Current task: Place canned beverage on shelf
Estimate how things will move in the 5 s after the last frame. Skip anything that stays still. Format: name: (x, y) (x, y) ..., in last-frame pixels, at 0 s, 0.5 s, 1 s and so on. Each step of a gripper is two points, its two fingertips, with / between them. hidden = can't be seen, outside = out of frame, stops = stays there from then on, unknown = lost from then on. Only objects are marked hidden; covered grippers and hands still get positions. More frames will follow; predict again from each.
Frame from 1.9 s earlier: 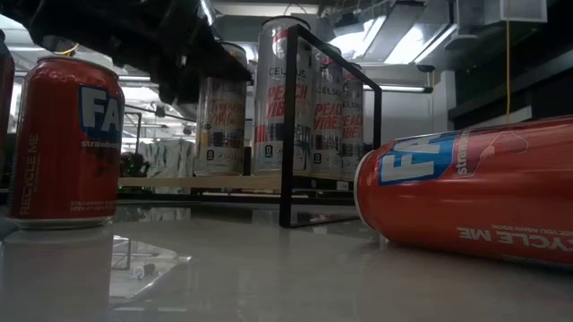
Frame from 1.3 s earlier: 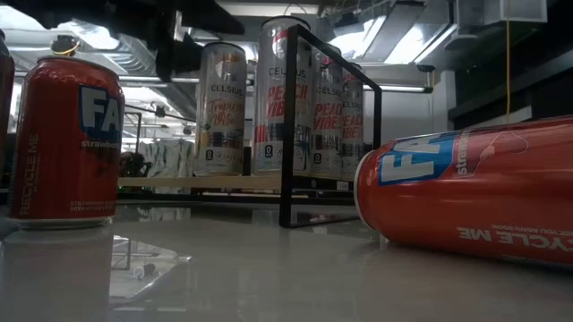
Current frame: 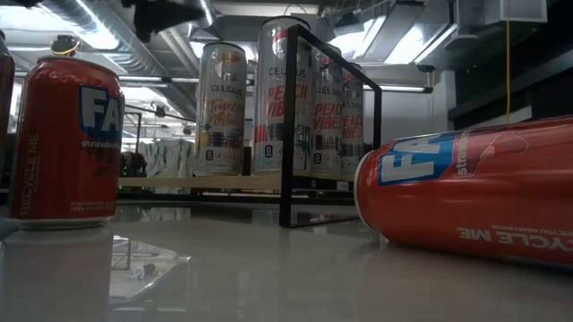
silver Celsius Tropical Vibe can: (221, 109) (221, 109) (221, 109) (221, 109) (224, 108) (227, 107) (230, 106) (235, 106) stops
robot's left gripper: (207, 14)/outside (174, 84)/(179, 61) (181, 127)/(187, 118) (198, 136)/(206, 127) (206, 129)/(213, 117) (207, 128)/(214, 116) (194, 140)/(200, 128) (206, 126)/(212, 112) (205, 127)/(211, 113) (195, 126)/(199, 112) (195, 79)/(196, 61)
robot's right gripper: outside outside outside outside outside outside outside outside outside outside outside/(396, 24)

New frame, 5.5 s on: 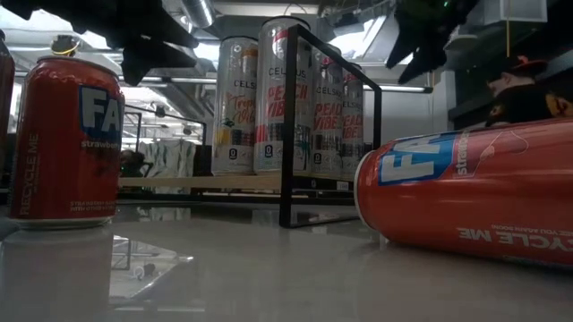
robot's right gripper: (387, 67)/(399, 83) (383, 123)/(398, 132) (383, 149)/(399, 154) (386, 162)/(402, 165) (388, 162)/(400, 165) (381, 142)/(390, 146) (343, 66)/(351, 76) (296, 28)/(303, 43) (274, 64)/(283, 78) (267, 83)/(276, 97) (263, 87)/(272, 99)

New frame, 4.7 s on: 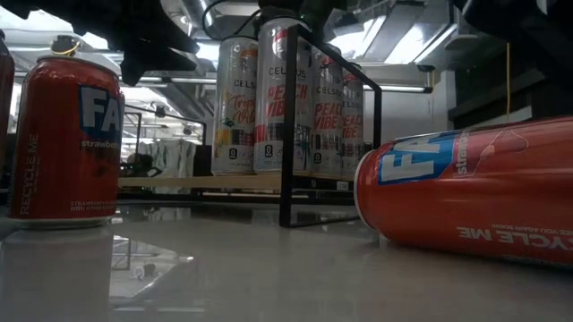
robot's right gripper: (265, 82)/(274, 96) (263, 88)/(273, 100) (259, 105)/(269, 116) (258, 110)/(268, 120) (256, 106)/(266, 118) (256, 111)/(265, 121) (252, 114)/(262, 124) (251, 114)/(261, 124) (250, 114)/(261, 125) (249, 112)/(264, 127) (251, 90)/(265, 108)

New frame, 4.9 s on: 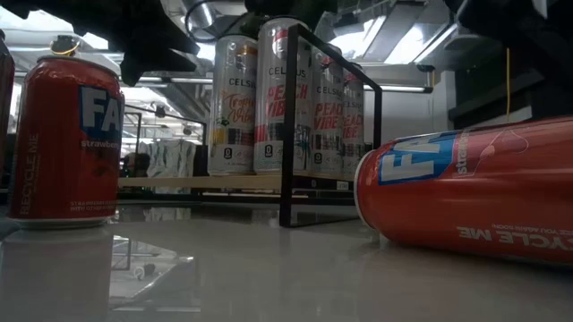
robot's right gripper: (251, 92)/(266, 110) (247, 88)/(258, 105) (246, 93)/(259, 109) (246, 102)/(258, 114) (246, 103)/(258, 114) (234, 97)/(251, 110) stops

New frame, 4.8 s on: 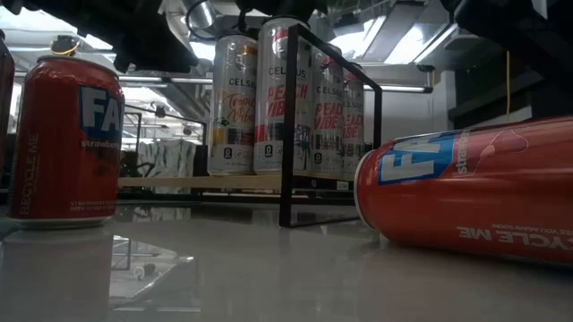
robot's left gripper: (192, 69)/(198, 64) (192, 69)/(198, 64) (192, 69)/(198, 64) (192, 69)/(199, 63) (204, 41)/(211, 30) outside (270, 7)/outside (267, 19)/(273, 9) (261, 29)/(270, 18) (260, 32)/(273, 15) outside
robot's right gripper: (233, 98)/(255, 109) (233, 97)/(255, 109) (229, 94)/(257, 109) (233, 74)/(258, 93) (286, 22)/(302, 43) (336, 14)/(348, 26) (380, 12)/(390, 15) (398, 41)/(409, 44) (397, 45)/(407, 48) stops

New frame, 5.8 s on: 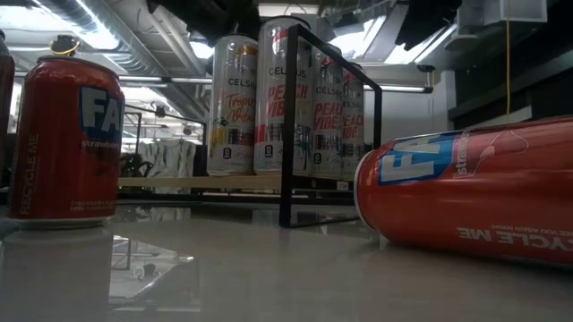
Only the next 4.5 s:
robot's left gripper: (262, 76)/(278, 53) (271, 57)/(286, 29) (262, 50)/(280, 27) (242, 78)/(267, 60) (240, 101)/(267, 89) (233, 109)/(260, 100) (227, 117)/(252, 112) (232, 117)/(247, 112) (229, 120)/(238, 115) (221, 119)/(223, 115)

